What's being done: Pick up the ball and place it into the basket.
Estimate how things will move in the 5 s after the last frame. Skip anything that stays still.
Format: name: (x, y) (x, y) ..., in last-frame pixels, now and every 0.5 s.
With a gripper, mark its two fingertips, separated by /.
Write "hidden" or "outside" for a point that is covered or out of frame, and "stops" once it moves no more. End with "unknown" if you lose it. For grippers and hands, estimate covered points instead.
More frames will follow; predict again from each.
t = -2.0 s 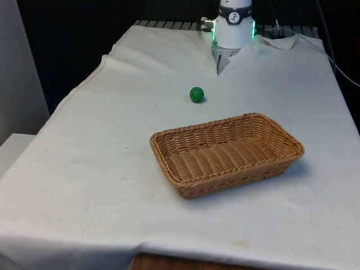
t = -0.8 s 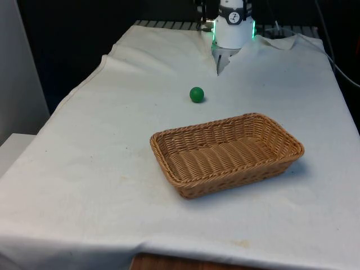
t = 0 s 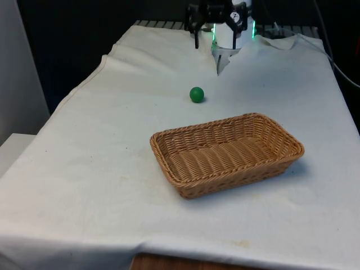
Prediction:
green ball: (197, 94) (197, 94) (197, 94) (197, 94) (197, 94) (197, 94) (197, 94) (197, 94) (198, 92) (200, 90) (201, 86)
black two-finger gripper: (197, 48)/(234, 48) (192, 57)/(228, 56) (188, 66)/(222, 64) (185, 74)/(218, 75) (183, 79)/(216, 80) (181, 84)/(214, 86) (181, 89)/(213, 92) (183, 91)/(212, 94) (186, 91)/(211, 93) (190, 91)/(209, 93) (193, 89)/(210, 90)

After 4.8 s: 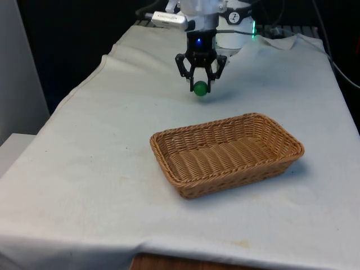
green ball: (200, 88) (203, 83) (206, 76) (210, 68) (217, 58) (226, 49) (241, 46) (258, 50) (268, 67) (264, 87) (259, 109)
black two-finger gripper: (192, 91)/(209, 92) (194, 86)/(212, 86) (197, 79)/(215, 79) (200, 71)/(219, 71) (207, 62)/(227, 61) (216, 53)/(237, 52) (230, 49)/(253, 49) (247, 54)/(270, 53) (257, 71)/(280, 71) (252, 91)/(276, 92) (248, 112)/(271, 114)

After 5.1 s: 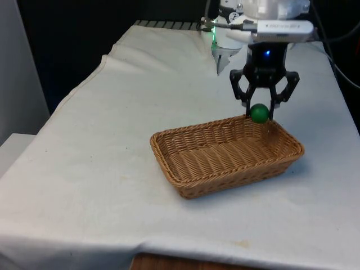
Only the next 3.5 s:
green ball: (259, 114) (255, 134) (258, 143) (263, 144) stops
black two-finger gripper: (247, 117)/(271, 119) (244, 137)/(267, 139) (237, 136)/(273, 139) (234, 128)/(276, 131) (233, 105)/(277, 107) (229, 76)/(273, 76) (224, 54)/(268, 52) (223, 42)/(264, 39)

